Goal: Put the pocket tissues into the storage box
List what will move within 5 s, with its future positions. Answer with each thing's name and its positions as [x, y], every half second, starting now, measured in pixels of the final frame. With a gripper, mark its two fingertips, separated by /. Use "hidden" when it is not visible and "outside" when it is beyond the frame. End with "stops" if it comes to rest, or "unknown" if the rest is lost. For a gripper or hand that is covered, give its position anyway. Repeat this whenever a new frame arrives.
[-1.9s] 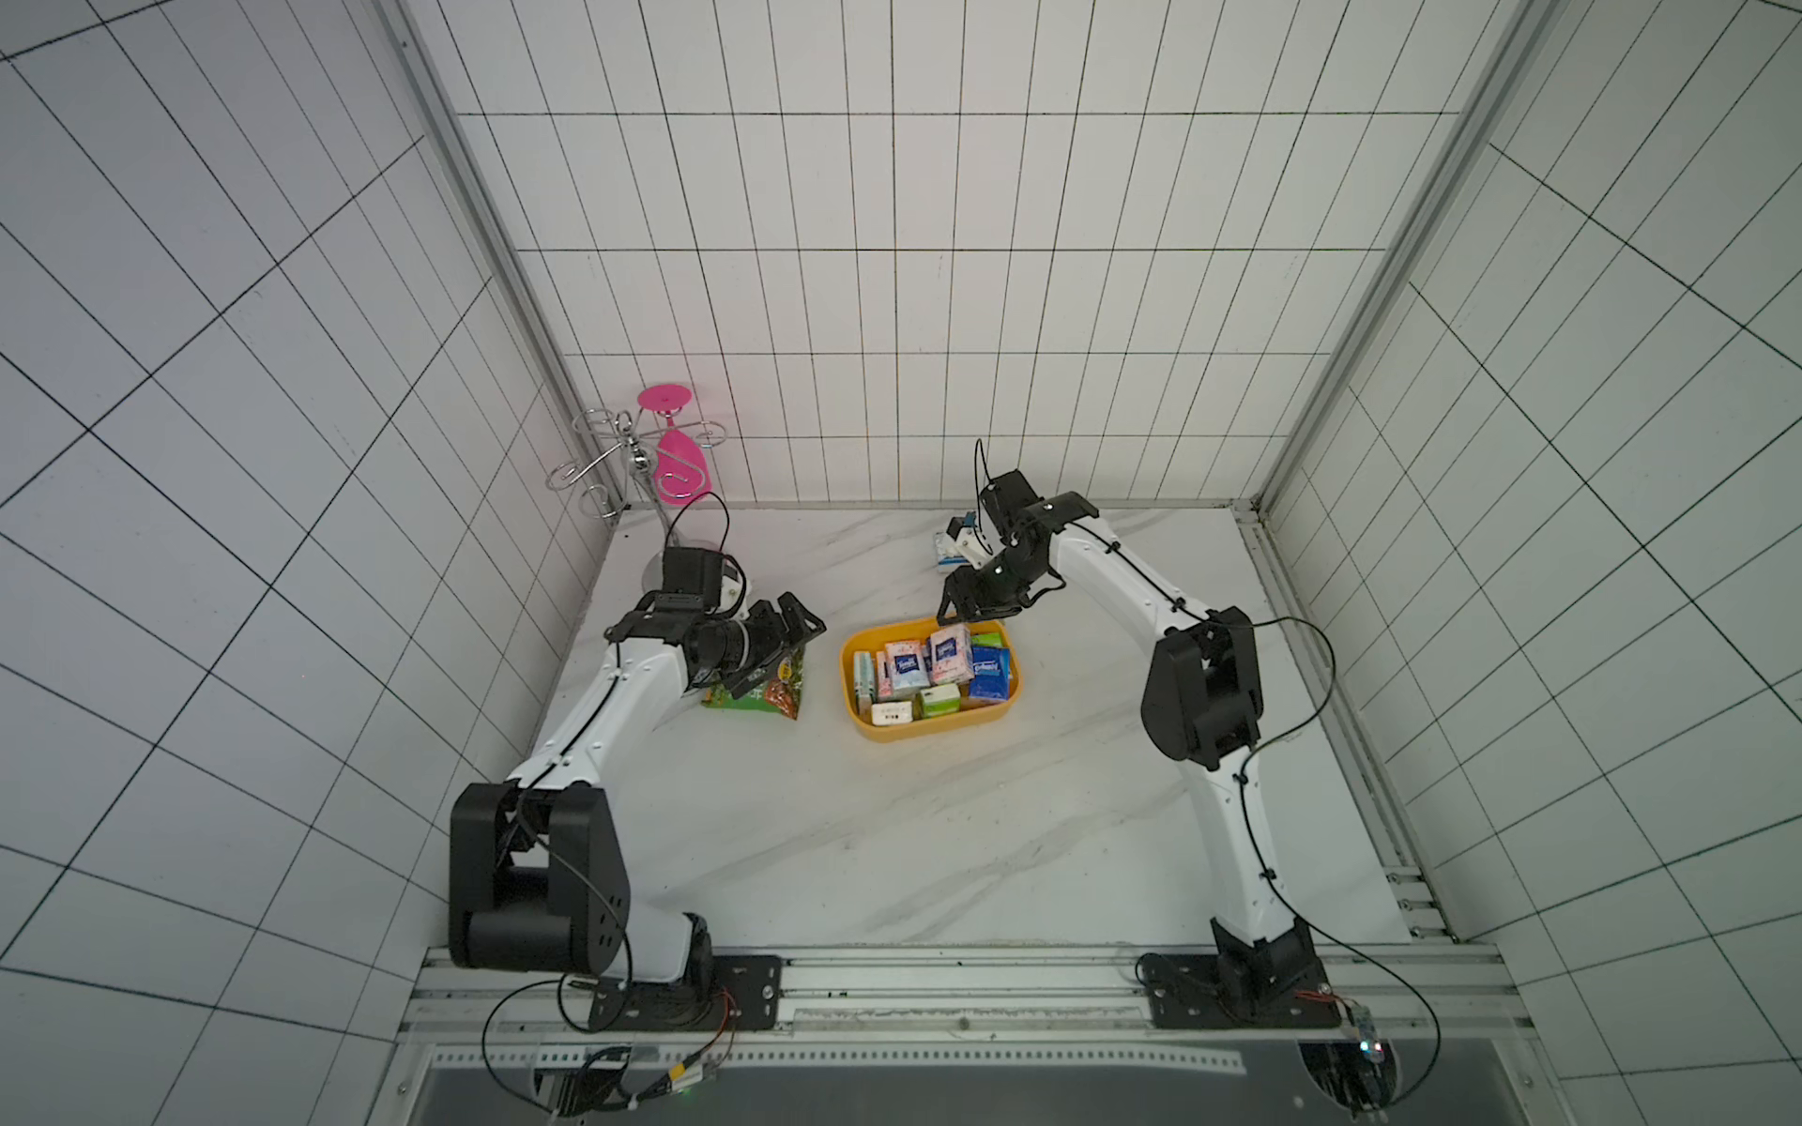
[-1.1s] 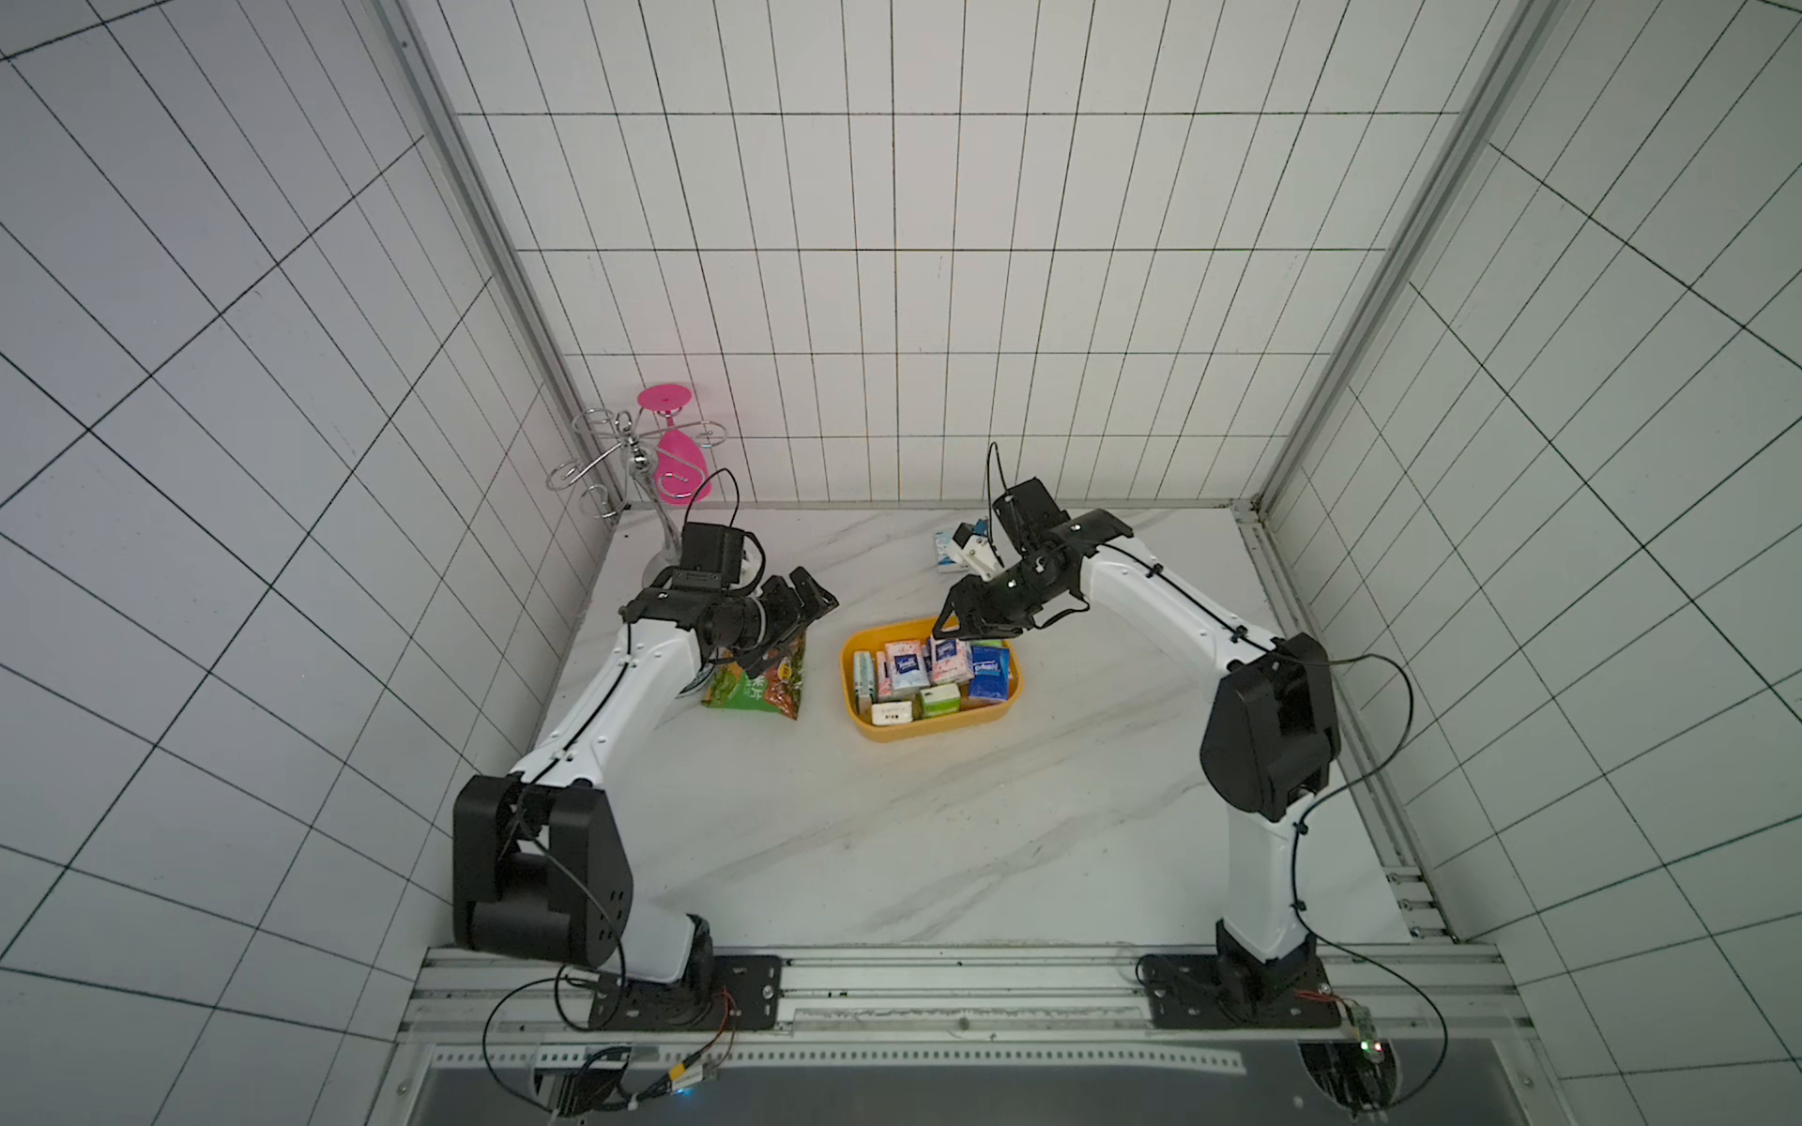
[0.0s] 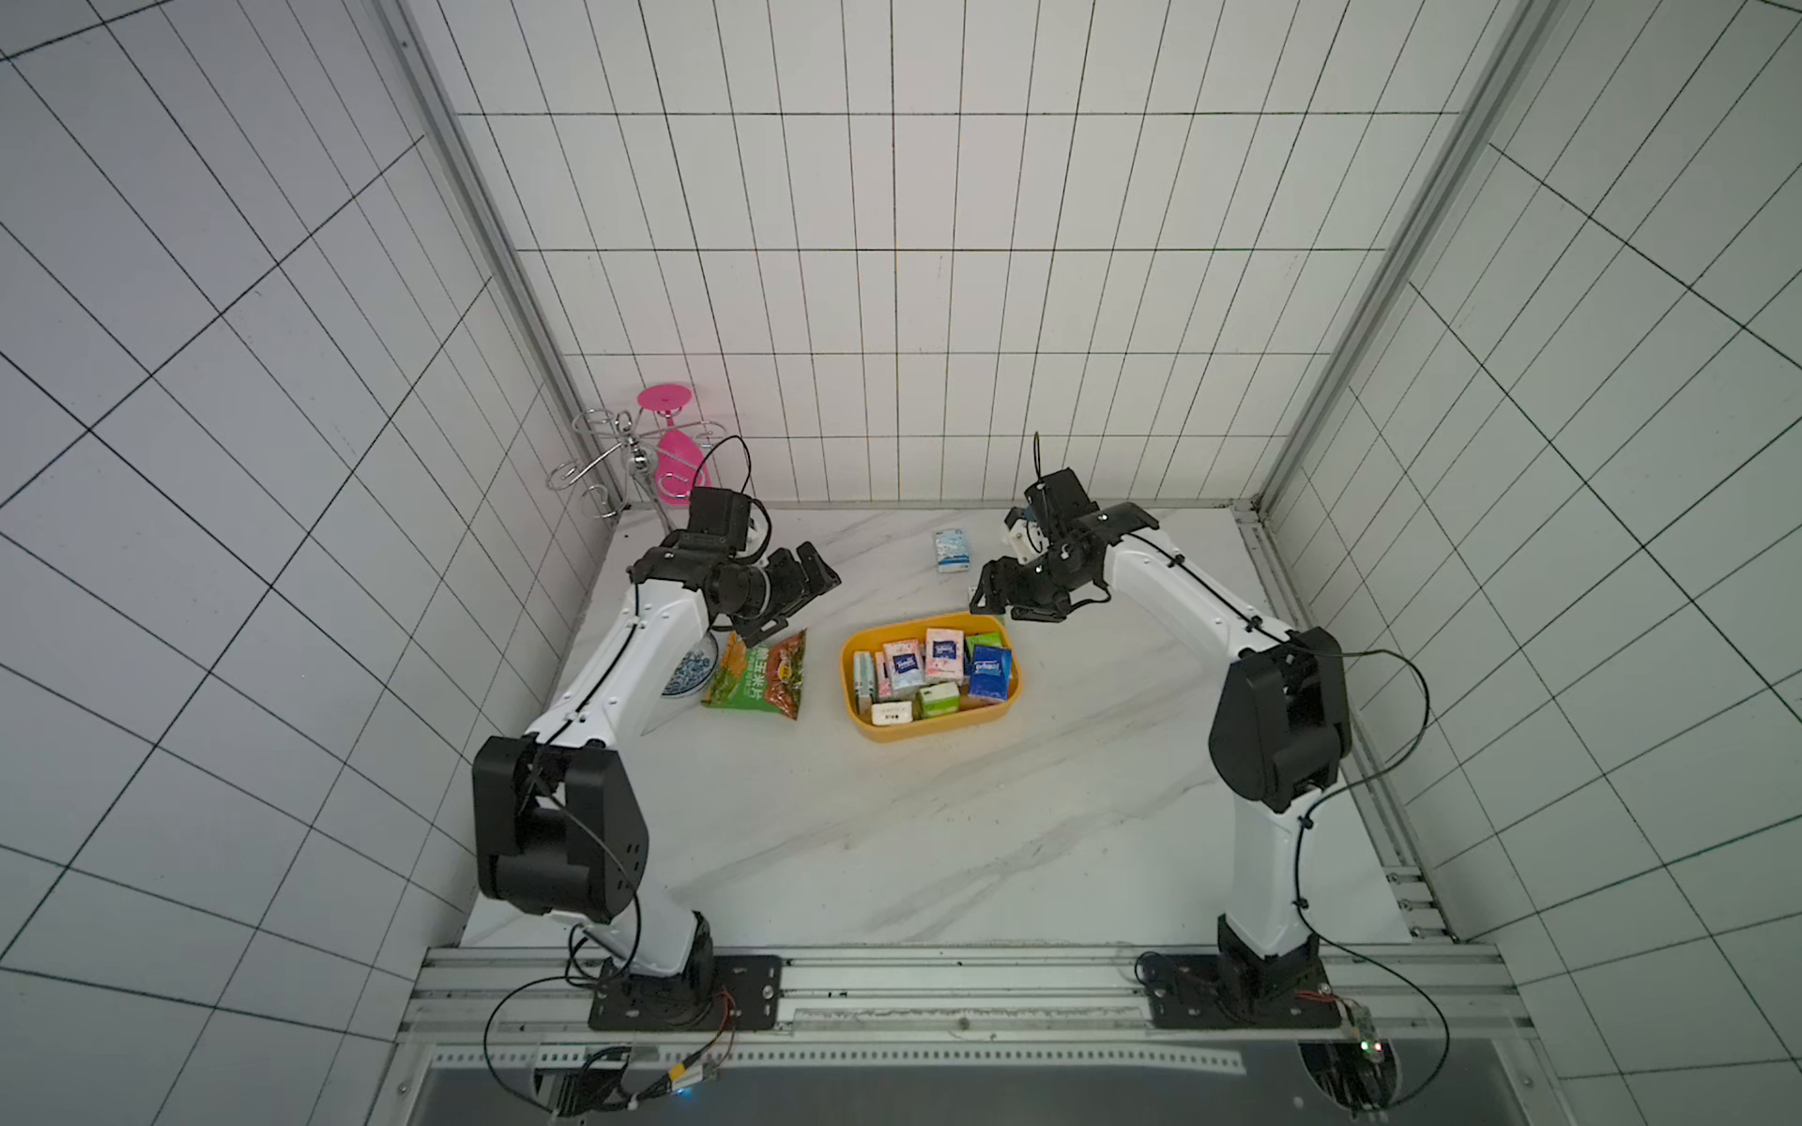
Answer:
green tissue pack: [986, 602] [986, 602] [986, 602] [986, 602] hidden [997, 600] [976, 608] [942, 629] [909, 660] stops
robot's left gripper: [788, 621]/[839, 581] [787, 657]/[841, 623] [781, 642]/[836, 609] [771, 668]/[826, 633] [764, 671]/[819, 636] [760, 677]/[815, 641] [760, 688]/[815, 650] [758, 709]/[812, 670] [747, 716]/[803, 678] [753, 708]/[806, 668] [799, 670]/[849, 635]
robot's right gripper: [971, 609]/[1010, 615] [966, 583]/[1023, 591] [968, 570]/[1024, 573] [956, 591]/[1008, 586] [964, 606]/[1011, 601] [983, 598]/[1006, 595] [990, 551]/[1014, 548] [911, 625]/[935, 621] [883, 644]/[909, 639] [876, 647]/[921, 639] [938, 593]/[1004, 587]

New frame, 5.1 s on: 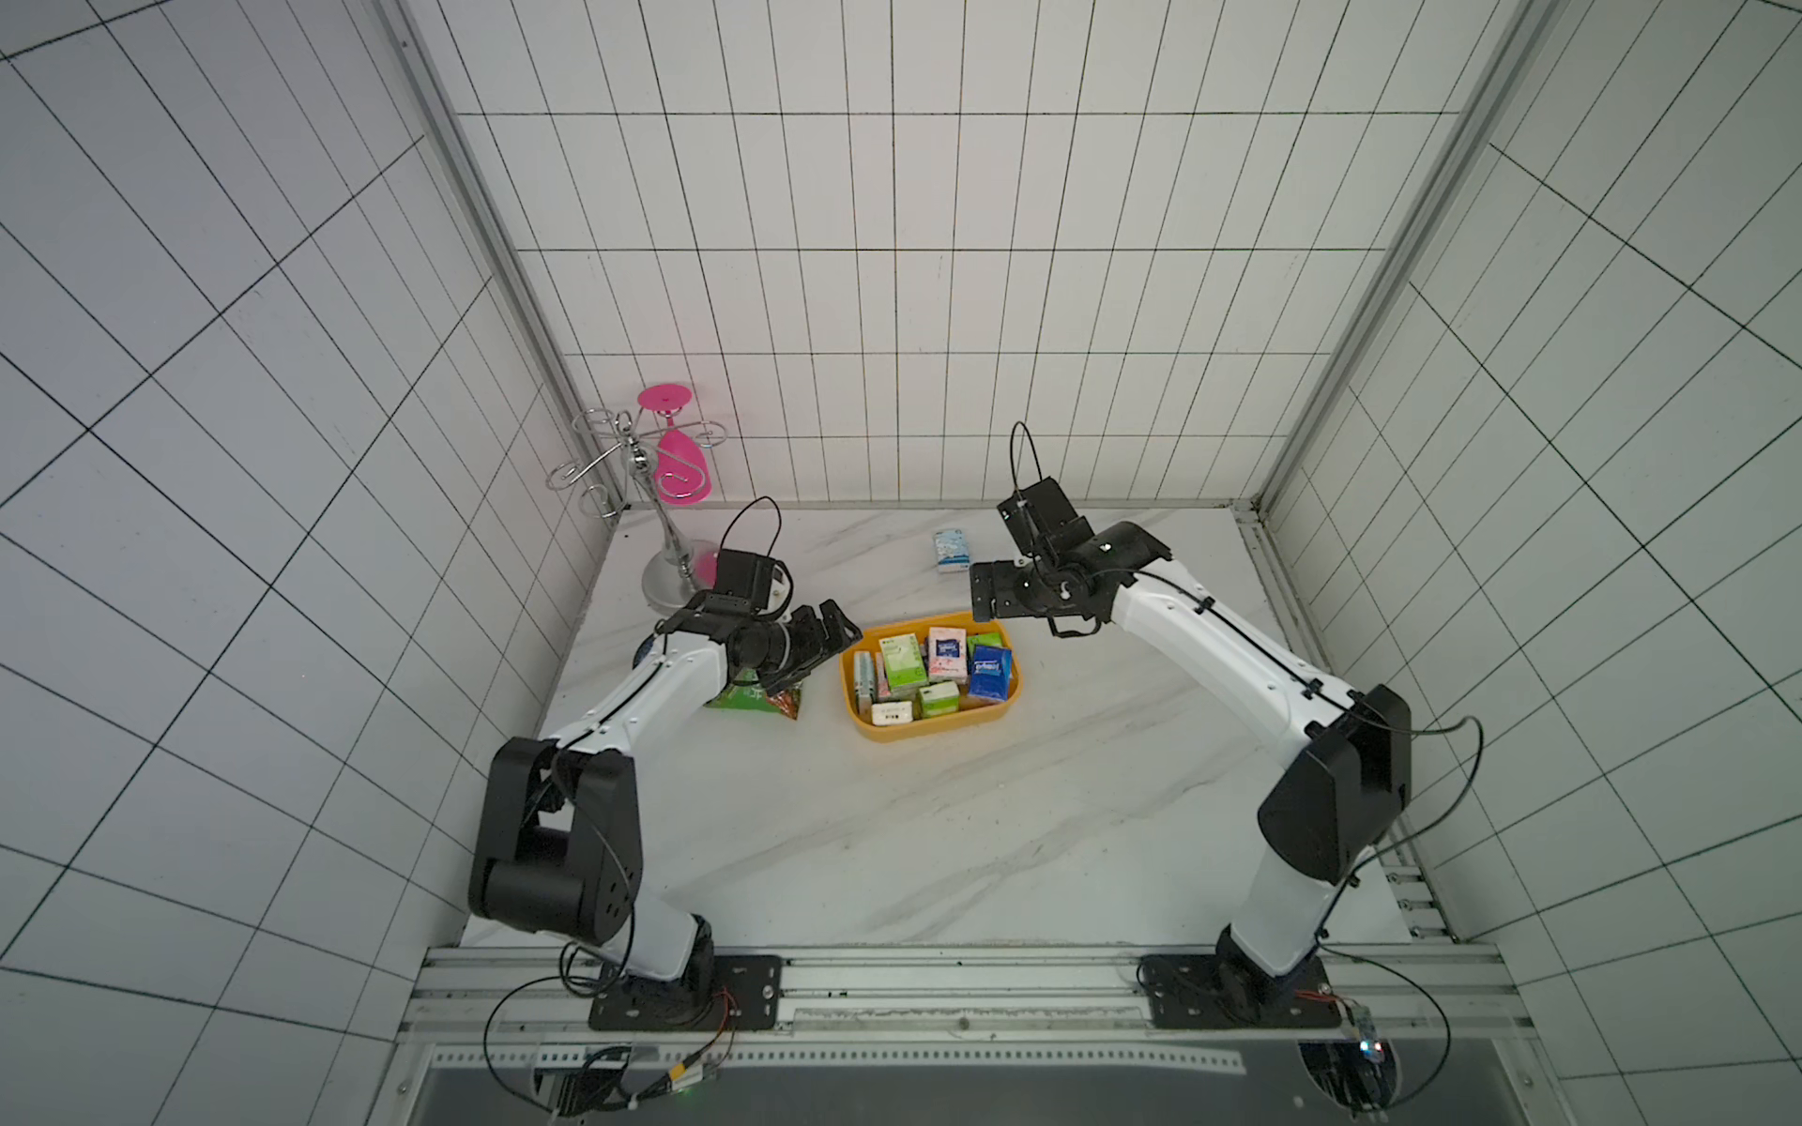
yellow storage box: [932, 676] [934, 676] [962, 678] [990, 681] stops
pink tissue pack: [946, 656] [948, 656] [979, 661] [1010, 666] stops
green tissue pack: [901, 662] [906, 662] [937, 666] [967, 669] stops
robot's left gripper: [809, 668]/[859, 635] [836, 669]/[885, 641] [888, 664]/[936, 638] [894, 604]/[947, 582] [896, 565]/[952, 551] [905, 550]/[958, 535] [923, 553]/[963, 537] [936, 558]/[963, 546] [951, 550]/[953, 550] [938, 548]/[940, 548] [908, 549]/[909, 548]
robot's right gripper: [974, 597]/[1044, 593] [1065, 606]/[1136, 615] [1072, 611]/[1141, 618] [1091, 609]/[1161, 620] [1104, 603]/[1173, 618] [1080, 606]/[1139, 621] [1084, 595]/[1142, 611] stops

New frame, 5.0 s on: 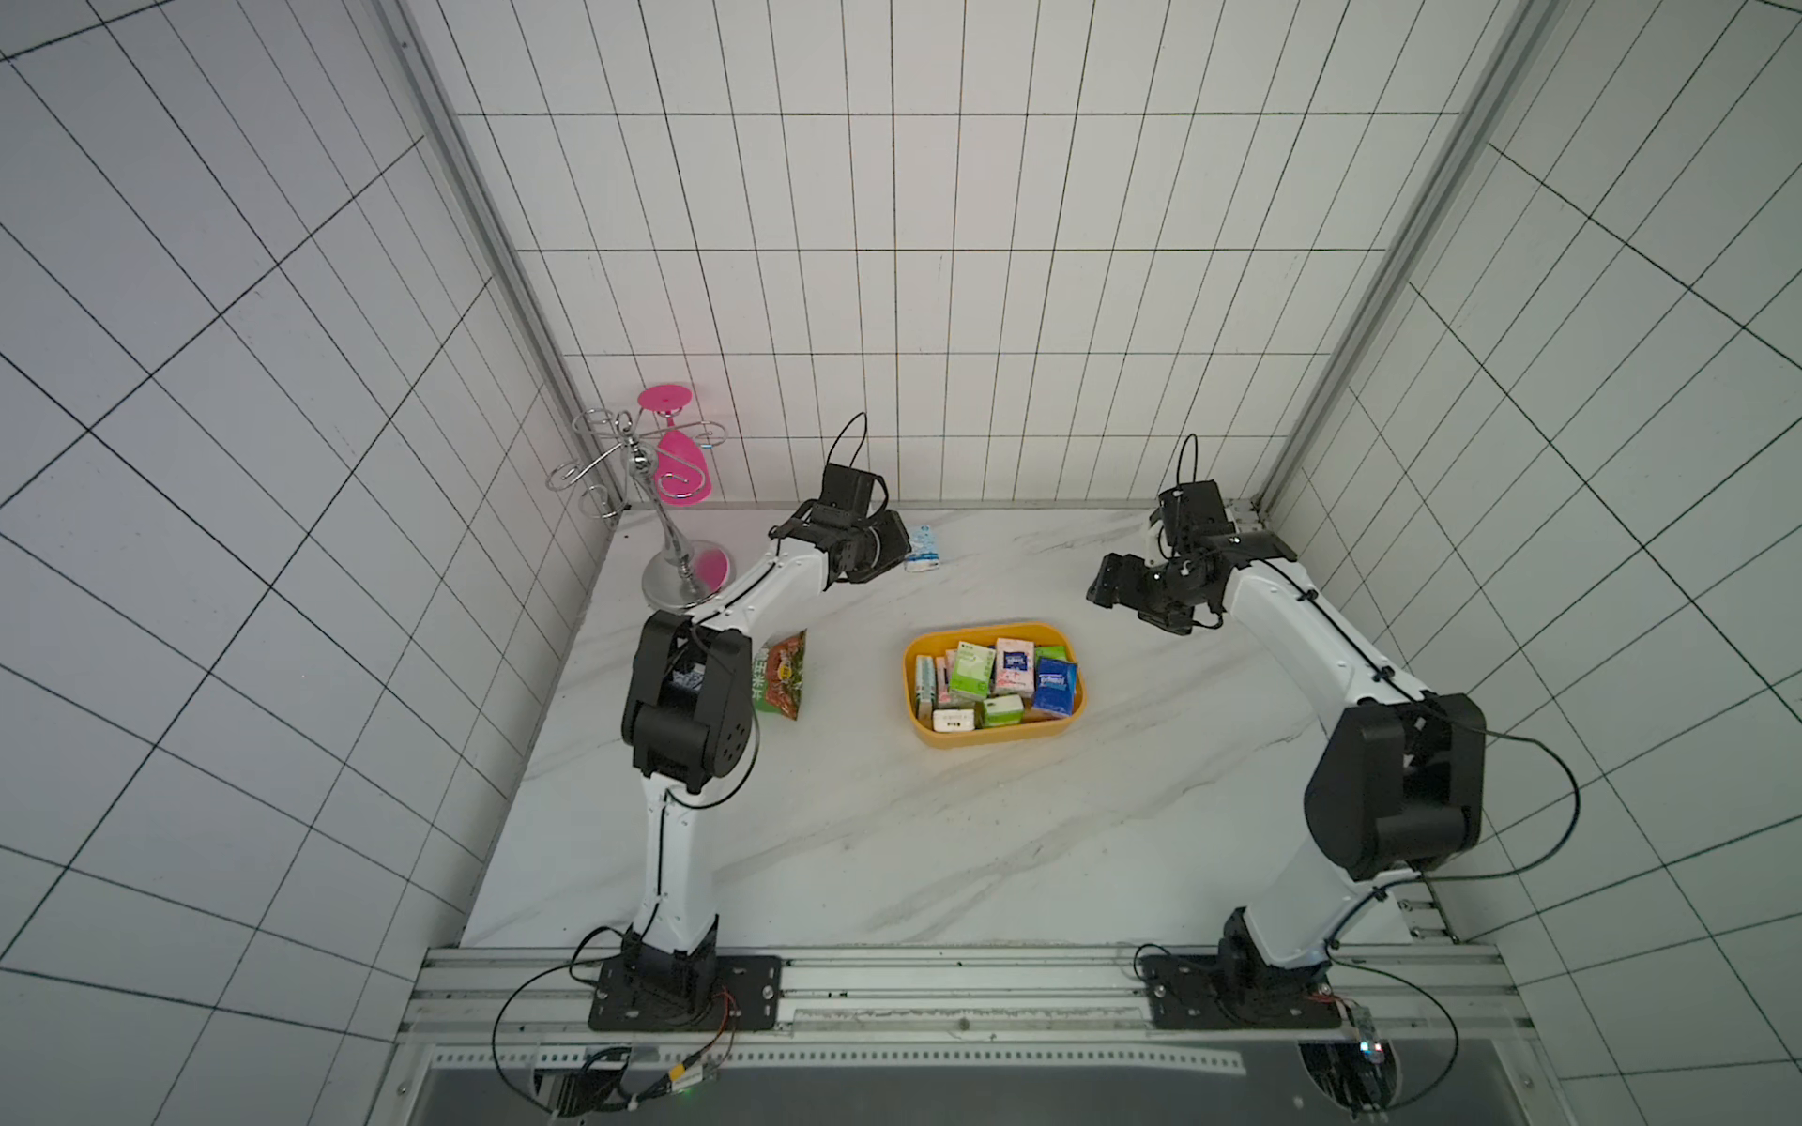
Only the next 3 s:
light blue tissue pack: [921, 546] [923, 605] [933, 648] [946, 673] stops
robot's left gripper: [908, 549]/[909, 548] [913, 630]/[914, 629] [905, 664]/[906, 664] [931, 671]/[932, 671] [850, 638]/[906, 625] [678, 653]/[736, 626] [669, 645]/[732, 627]
robot's right gripper: [1089, 594]/[1142, 614] [1090, 631]/[1141, 653] [1099, 626]/[1151, 646] [1101, 627]/[1156, 647] [1148, 610]/[1221, 620] [1195, 636]/[1266, 649] [1186, 644]/[1255, 659]

